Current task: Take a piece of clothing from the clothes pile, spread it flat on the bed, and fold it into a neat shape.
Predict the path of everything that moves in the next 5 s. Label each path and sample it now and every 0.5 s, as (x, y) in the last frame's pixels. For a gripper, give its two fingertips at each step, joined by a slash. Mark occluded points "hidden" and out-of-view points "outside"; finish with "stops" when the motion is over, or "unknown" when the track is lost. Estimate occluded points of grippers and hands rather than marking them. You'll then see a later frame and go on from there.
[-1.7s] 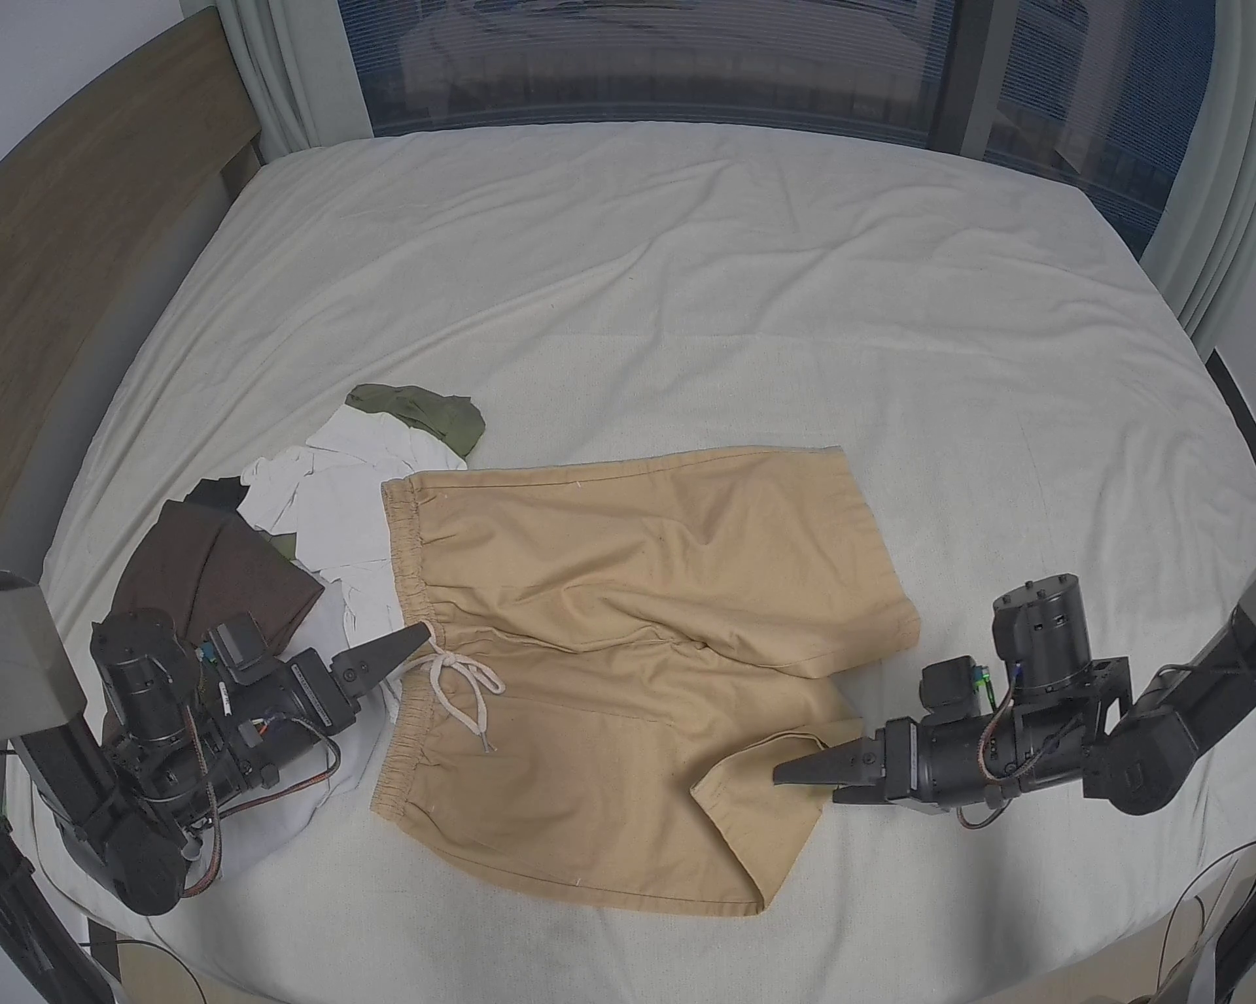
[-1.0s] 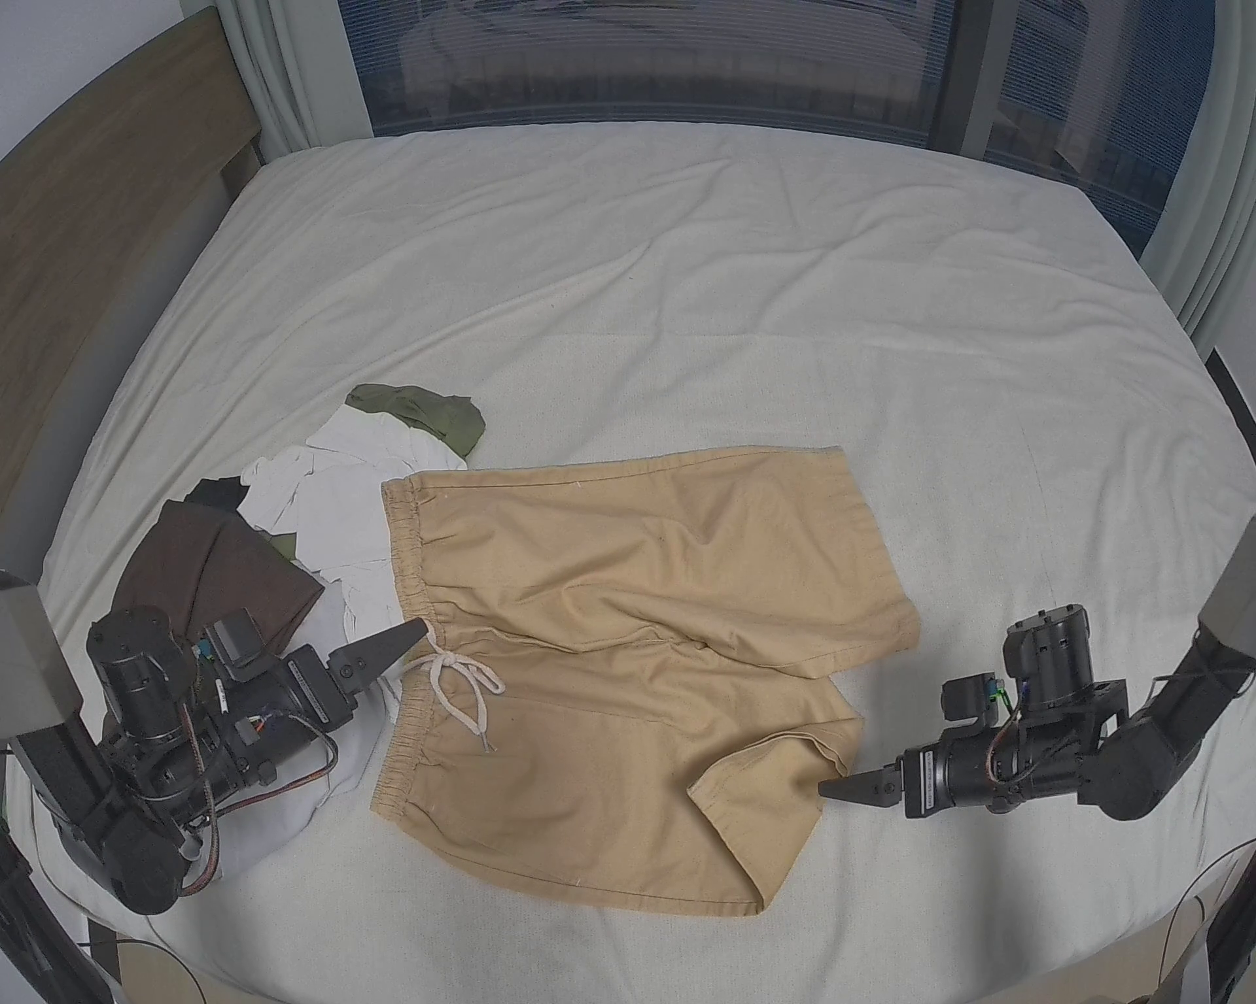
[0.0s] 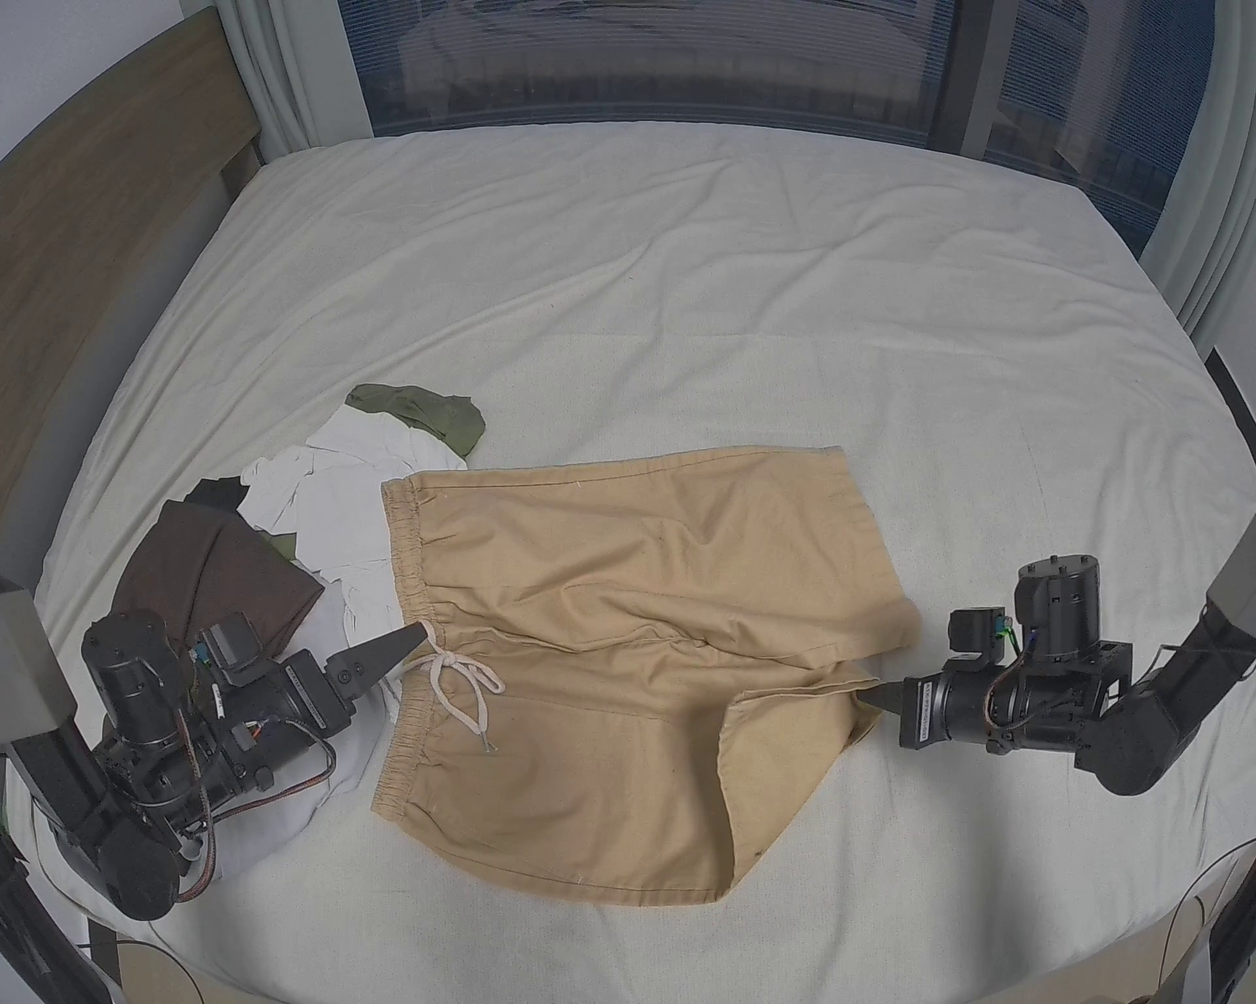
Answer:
tan drawstring shorts: (634, 667) (642, 664) (651, 661) (659, 659) (659, 659) (659, 659) (659, 659) (659, 659) (653, 665) (646, 671) (638, 676)
robot's left gripper: (369, 660)/(420, 631) (368, 663)/(419, 635) (365, 669)/(418, 644) (365, 678)/(419, 654) (368, 718)/(424, 696) (374, 762)/(432, 742) (394, 816)/(458, 801) (444, 816)/(508, 796) (454, 812)/(460, 811) (405, 811)/(411, 810) (381, 807)/(401, 804)
robot's right gripper: (862, 680)/(866, 679) (882, 642)/(886, 640) (917, 644)/(921, 641) (905, 652)/(973, 622) (936, 666)/(1013, 640) (875, 703)/(953, 695) (788, 716)/(873, 721) (787, 722)/(873, 727) (801, 727)/(885, 731) (793, 731)/(878, 734) (763, 750)/(852, 751)

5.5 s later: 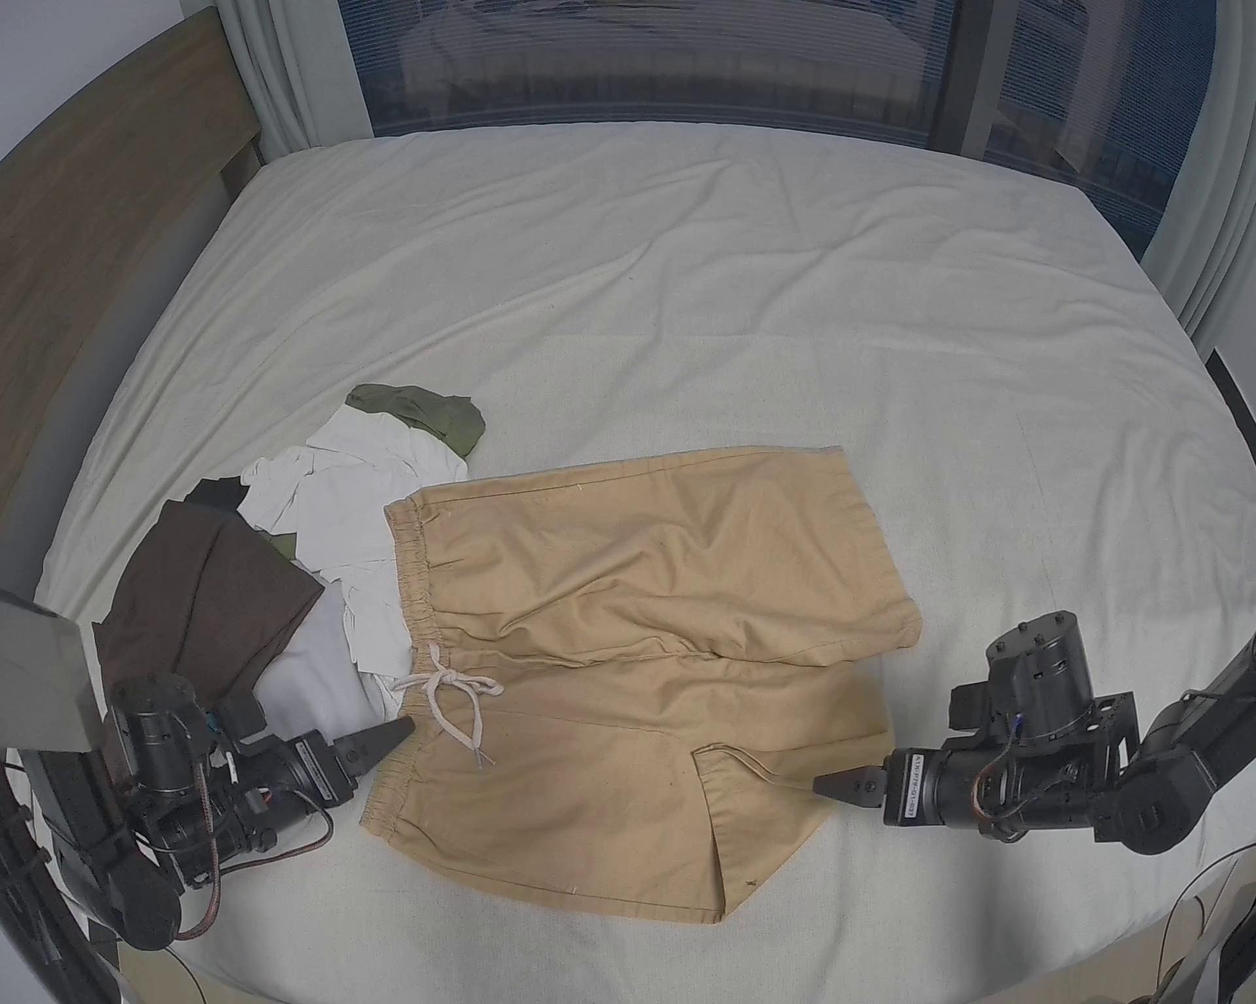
robot's left gripper: (348, 737)/(411, 715) (401, 755)/(470, 746) (421, 774)/(496, 768) (430, 795)/(511, 790) (438, 806)/(521, 803) (439, 808)/(522, 804) (436, 806)/(519, 801) (433, 806)/(516, 799) (426, 803)/(510, 794) stops
robot's right gripper: (827, 776)/(911, 781) (849, 755)/(926, 769) (856, 721)/(868, 724) (795, 689)/(799, 690) (708, 691)/(733, 691) (694, 719)/(787, 715) (661, 692)/(752, 693) (787, 654)/(871, 669) (830, 701)/(906, 729) (759, 711)/(840, 741) (712, 719)/(797, 747)

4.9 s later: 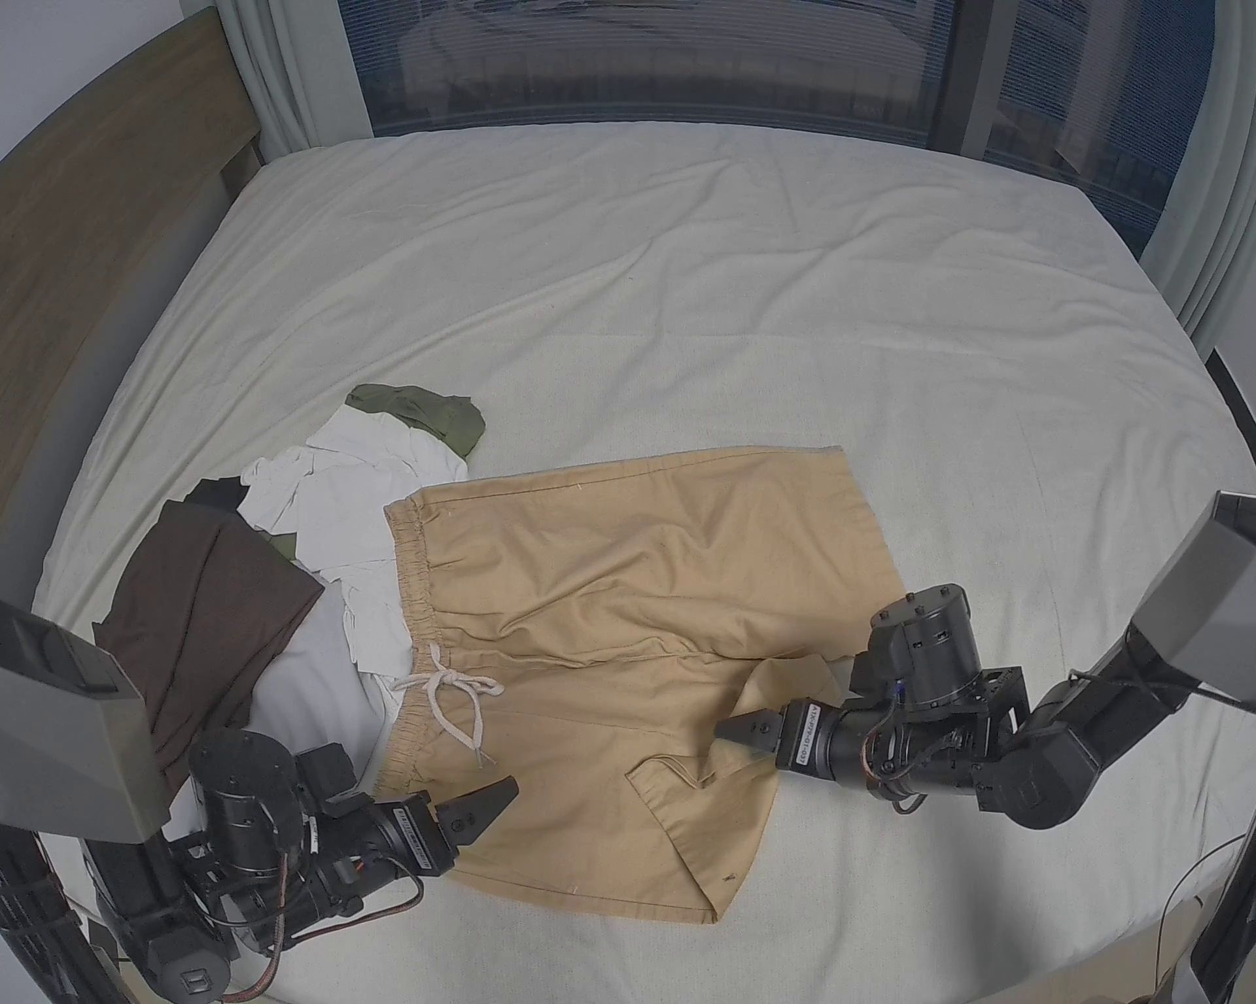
robot's left gripper: (428, 794)/(512, 785) (427, 793)/(511, 783) (423, 791)/(507, 780) (423, 790)/(507, 779) (423, 789)/(507, 778) (420, 785)/(504, 772) (418, 783)/(502, 770) (417, 782)/(501, 769) stops
robot's right gripper: (717, 723)/(802, 749) (701, 676)/(779, 717) (675, 679)/(752, 727) (745, 688)/(823, 729) (767, 694)/(845, 735) (708, 687)/(784, 735) (703, 665)/(775, 720) (730, 642)/(797, 707) (712, 694)/(782, 750) (690, 658)/(753, 721) (712, 618)/(765, 692)

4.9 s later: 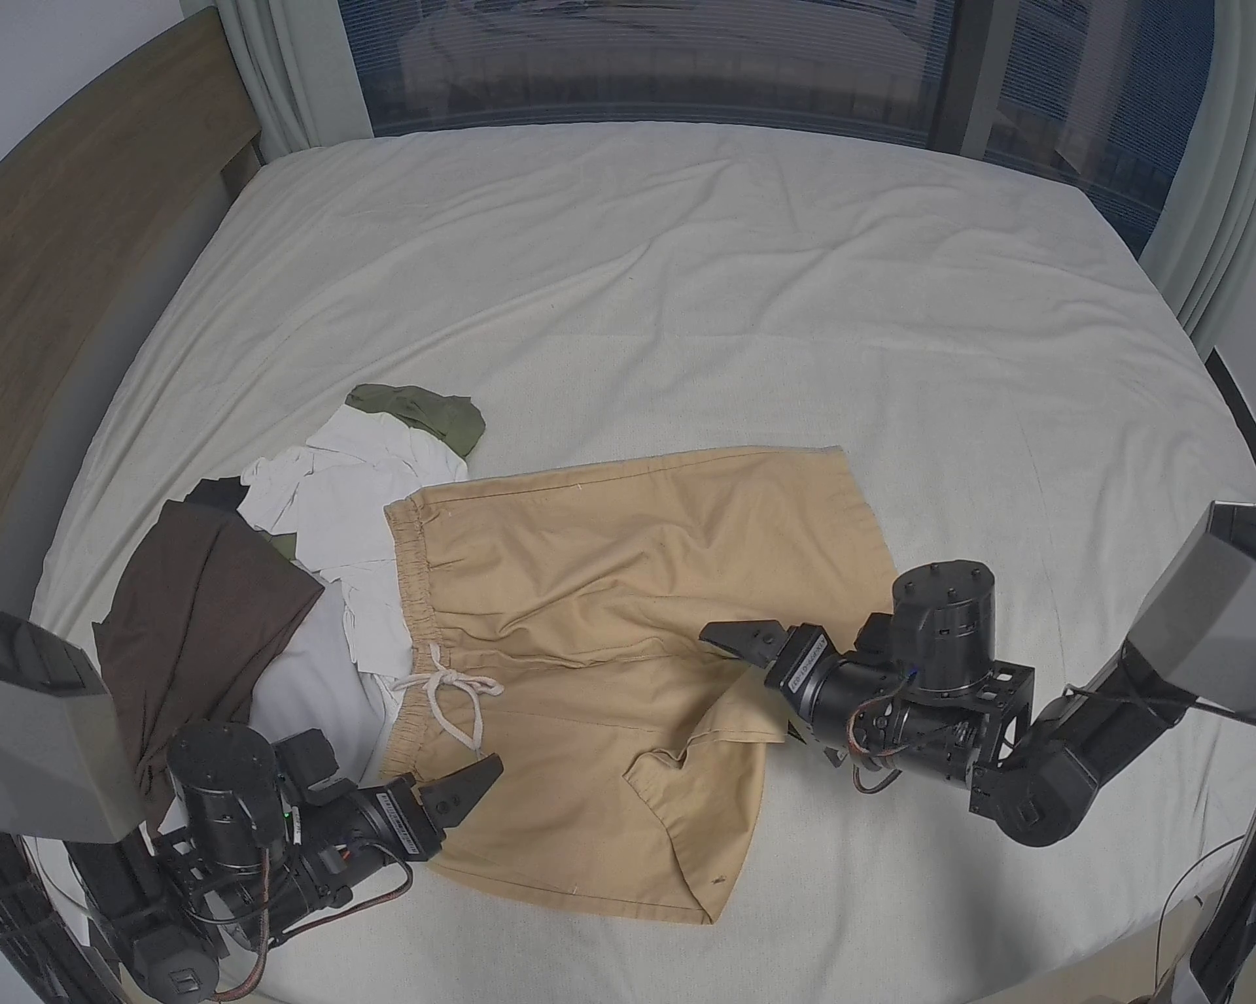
robot's right gripper: (708, 626)/(764, 699) (773, 643)/(779, 655) (829, 627)/(831, 631) (789, 595)/(797, 608) (797, 579)/(847, 649) (850, 686)/(920, 734) (885, 755)/(963, 757) (903, 792)/(907, 790) (838, 818)/(914, 778) (815, 772)/(880, 744) (857, 749)/(861, 748)

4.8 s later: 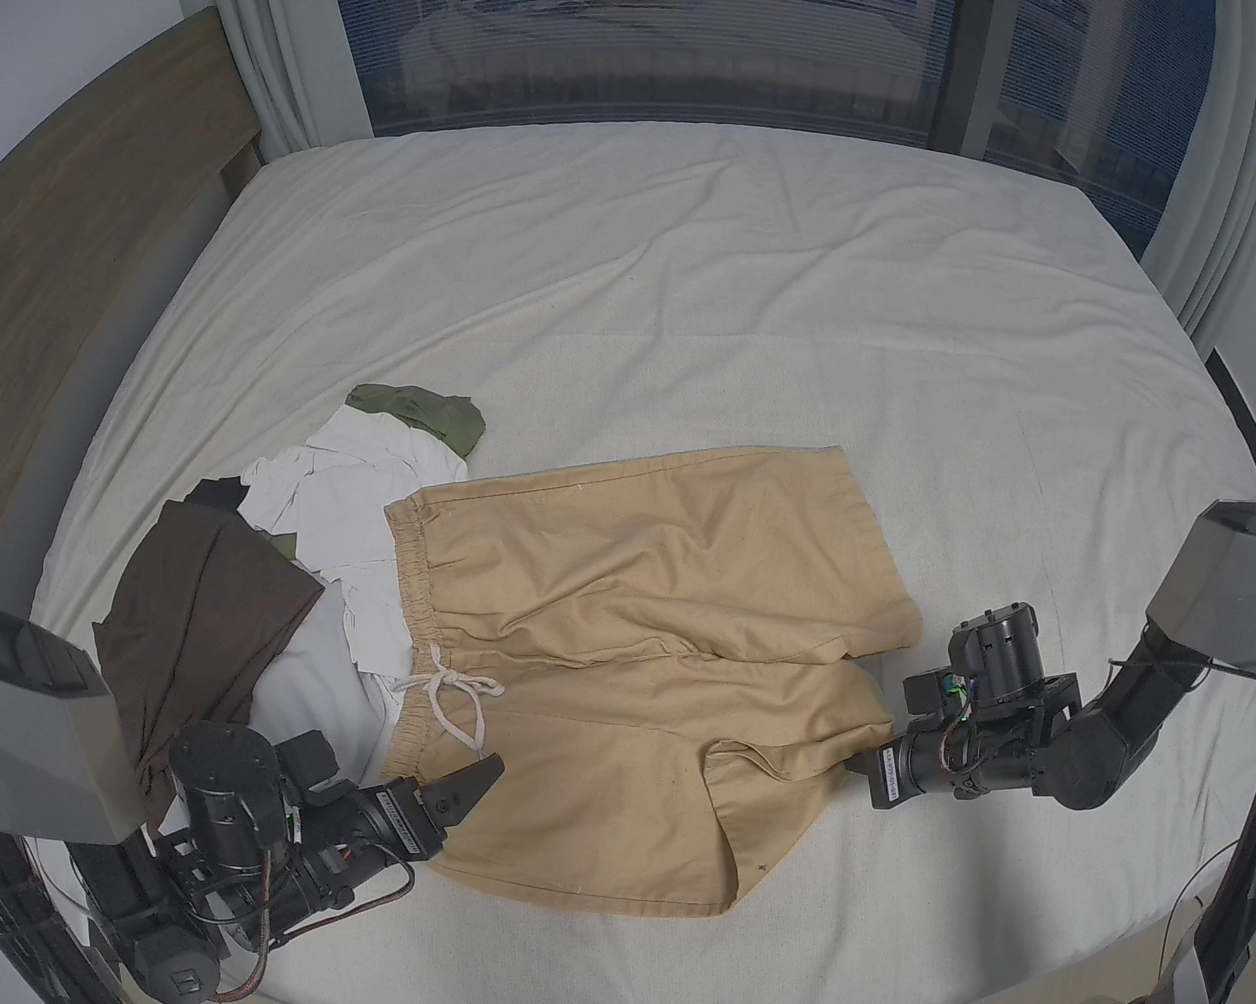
robot's right gripper: (851, 753)/(855, 751) (855, 751)/(880, 741) (853, 754)/(928, 726) (864, 763)/(938, 732) (905, 743)/(912, 740) (909, 726)/(912, 724) (879, 655)/(956, 634) (867, 700)/(942, 703) (694, 703)/(778, 745) (656, 729)/(741, 774) (680, 722)/(759, 766)

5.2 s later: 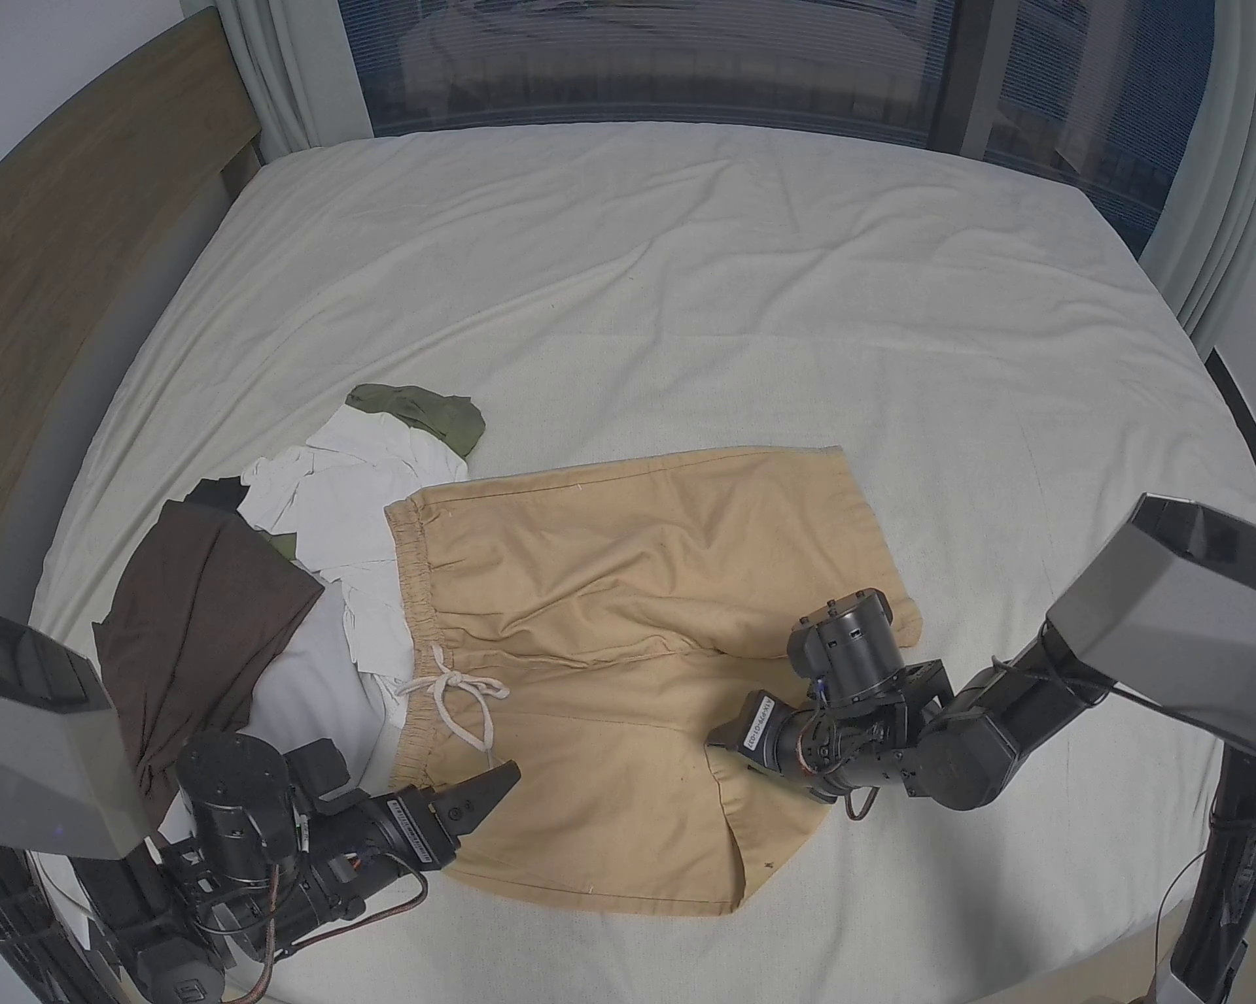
tan drawstring shorts: (646, 675) (646, 675) (652, 678) (671, 683) stops
robot's left gripper: (434, 790)/(514, 769) (434, 788)/(514, 767) (436, 791)/(517, 770) (441, 822)/(521, 797) (419, 839)/(494, 808) (418, 859)/(493, 828) (409, 856)/(483, 823) (441, 834)/(447, 832) (409, 829)/(414, 826) stops
robot's right gripper: (719, 735)/(747, 752) (759, 753)/(763, 755) (900, 791)/(903, 792) (973, 838)/(977, 839) (941, 794)/(1010, 816) (930, 785)/(995, 808) (930, 787)/(995, 810) (931, 794)/(997, 816) (919, 850)/(984, 866) (897, 863)/(962, 877) (924, 864)/(928, 865)

